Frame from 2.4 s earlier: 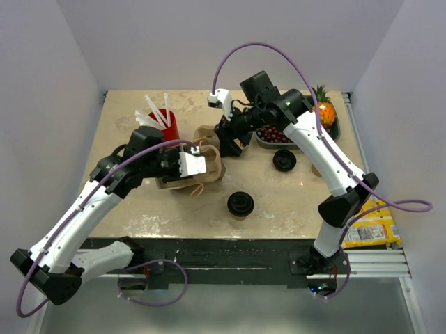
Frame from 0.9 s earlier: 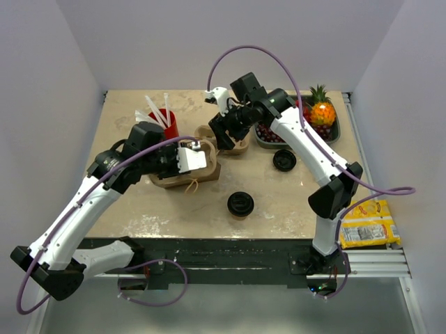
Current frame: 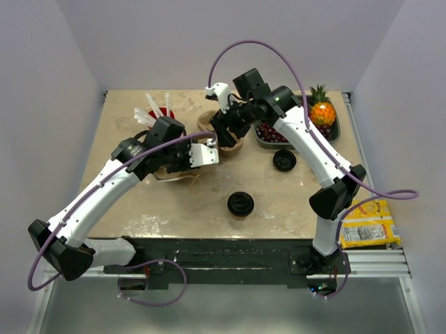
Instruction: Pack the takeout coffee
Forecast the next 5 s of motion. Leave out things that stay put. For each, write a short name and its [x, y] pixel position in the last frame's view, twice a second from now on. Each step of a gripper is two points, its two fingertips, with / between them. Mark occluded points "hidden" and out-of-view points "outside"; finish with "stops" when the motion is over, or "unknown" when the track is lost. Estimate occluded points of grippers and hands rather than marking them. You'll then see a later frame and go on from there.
brown paper bag: [183, 160] [181, 159] [179, 162] [168, 157] [166, 155] [162, 160] [166, 162] [170, 165] stops
cardboard cup carrier: [183, 159] [182, 159] [180, 163] [169, 156] [166, 155] [162, 159] [166, 161] [171, 162] stops
robot's left gripper: [185, 155]/[186, 163] [181, 153]/[183, 162] [176, 157]/[178, 166] [164, 151]/[167, 159] [163, 149]/[167, 157] [158, 156]/[163, 164] [168, 160]/[172, 168] stops
robot's right gripper: [220, 145]/[229, 131] [219, 145]/[228, 133] [217, 151]/[225, 138] [208, 149]/[215, 136] [195, 152]/[202, 140] [187, 150]/[194, 138] [180, 134]/[189, 126] [188, 135]/[198, 127] [193, 140]/[203, 132] [197, 143]/[204, 137] [203, 139]/[205, 137]

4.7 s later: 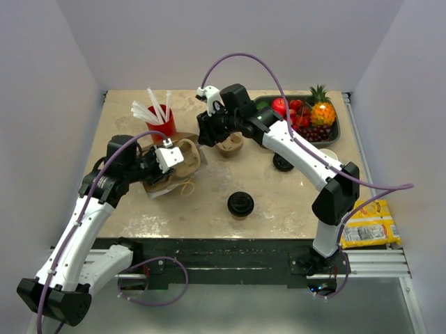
brown paper bag: [173, 165] [170, 163] [178, 164] [171, 162] [171, 168] [172, 174] [177, 178] [181, 176] [177, 171] [180, 171] [181, 174]
cardboard cup carrier: [172, 164] [170, 162] [178, 164] [172, 162] [172, 169] [173, 175] [177, 178] [180, 175] [177, 170] [180, 170] [180, 172]
robot's left gripper: [168, 162]/[171, 170] [164, 160]/[168, 168] [176, 160]/[178, 168] [169, 152]/[172, 161] [167, 162]/[169, 170] [169, 172]/[171, 181] [174, 175]/[175, 183] [175, 174]/[176, 182] [171, 165]/[174, 173] [173, 166]/[175, 174] [173, 168]/[176, 176]
robot's right gripper: [200, 141]/[207, 135] [204, 140]/[204, 140] [198, 141]/[198, 141] [197, 138]/[197, 138] [198, 154]/[198, 154] [200, 153]/[200, 153] [206, 159]/[206, 159] [208, 157]/[208, 157] [209, 152]/[209, 152] [210, 151]/[210, 151] [203, 152]/[214, 145]

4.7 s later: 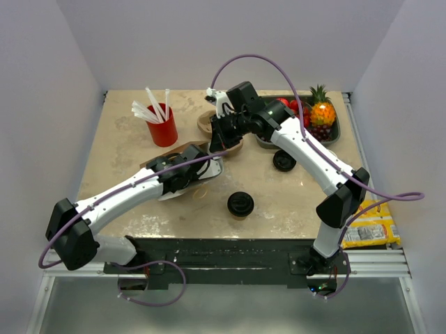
brown paper bag: [181, 171] [181, 176] [177, 171] [174, 167] [173, 167] [172, 167] [171, 167] [172, 172] [173, 175] [173, 174] [170, 174]
cardboard cup carrier: [180, 170] [180, 174] [177, 170] [173, 166] [173, 167] [172, 167] [172, 167] [173, 171] [174, 175] hidden hidden
robot's left gripper: [173, 166]/[176, 174] [173, 169]/[176, 177] [166, 161]/[170, 168] [165, 160]/[169, 167] [165, 160]/[169, 167] [165, 161]/[169, 168] [165, 160]/[170, 167] [169, 170]/[173, 177] [168, 173]/[172, 180] stops
robot's right gripper: [211, 150]/[211, 150] [203, 138]/[218, 129] [214, 145]/[224, 137] [207, 159]/[215, 152] [207, 155]/[215, 151] [208, 156]/[208, 156] [205, 152]/[205, 152] [210, 161]/[210, 161] [210, 142]/[210, 142] [206, 142]/[215, 136] [222, 121]/[233, 116]

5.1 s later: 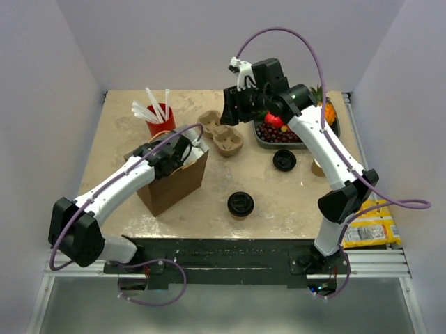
brown paper bag: [169, 174] [163, 178] [164, 176] [166, 177] [167, 176] [166, 175] [166, 174] [173, 151] [194, 155] [193, 154] [194, 146]
robot's left gripper: [165, 174]/[169, 181] [159, 182]/[164, 187] [162, 180]/[168, 184] [161, 167]/[172, 178] [162, 142]/[175, 156] [125, 139]/[148, 153] [136, 156]/[140, 158] [150, 137]/[150, 137] [157, 139]/[167, 145] [155, 135]/[165, 141] [166, 136]/[166, 136]
robot's right gripper: [220, 122]/[231, 118] [215, 127]/[225, 123] [215, 129]/[225, 124] [214, 129]/[225, 124] [209, 127]/[221, 120] [183, 143]/[194, 134] [191, 142]/[191, 142] [194, 127]/[194, 127] [203, 124]/[220, 116] [203, 119]/[219, 109] [214, 119]/[214, 119]

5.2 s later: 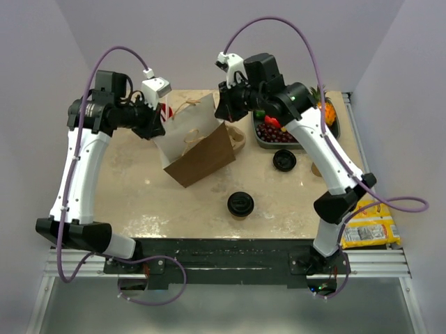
brown paper bag: [195, 143] [192, 146] [199, 157] [201, 159] [201, 159] [207, 166] [192, 190] [187, 186] [186, 187] [190, 181] [183, 187]
cardboard cup carrier: hidden [196, 160] hidden hidden hidden [202, 171] [191, 191] [186, 180] [185, 183] [190, 180] [185, 182]
robot's left gripper: [165, 132]/[165, 132] [164, 128]/[164, 129] [168, 124]/[179, 131] [177, 118]/[185, 126] [182, 134]/[185, 138] [186, 155]/[186, 155] [172, 166]/[172, 166] [166, 171]/[166, 171] [171, 172]/[171, 172] [177, 164]/[177, 164] [165, 160]/[165, 160]
robot's right gripper: [216, 115]/[216, 115] [212, 117]/[212, 117] [222, 122]/[241, 115] [221, 110]/[240, 103] [225, 108]/[244, 102] [233, 120]/[252, 111] [236, 121]/[256, 111] [236, 129]/[255, 118] [234, 128]/[252, 116] [231, 126]/[243, 109] [234, 144]/[244, 122]

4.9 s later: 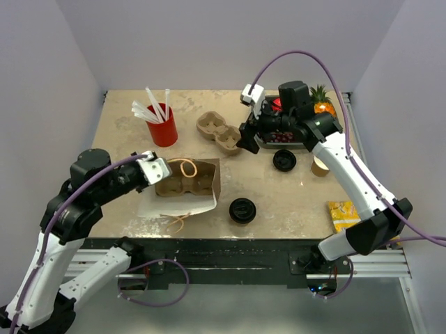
brown paper bag: [181, 188] [201, 181] [199, 180] [199, 180] [199, 180] [199, 180] [196, 176] [188, 169] [178, 177] [179, 163] [186, 159]
robot's left gripper: [165, 161]/[165, 161] [180, 155]/[186, 165] [185, 137]/[190, 157] [197, 172]/[199, 183] [200, 173]/[201, 184] [190, 146]/[195, 164] [192, 145]/[192, 145] [187, 134]/[187, 134] [178, 127]/[178, 127] [182, 117]/[182, 117] [173, 113]/[173, 113]
robot's right gripper: [236, 144]/[247, 123] [222, 152]/[226, 123] [232, 166]/[235, 137] [228, 153]/[236, 127] [229, 156]/[235, 130] [225, 185]/[218, 163] [211, 176]/[211, 176] [200, 155]/[200, 155] [185, 142]/[185, 142] [186, 138]/[186, 138] [198, 124]/[198, 124]

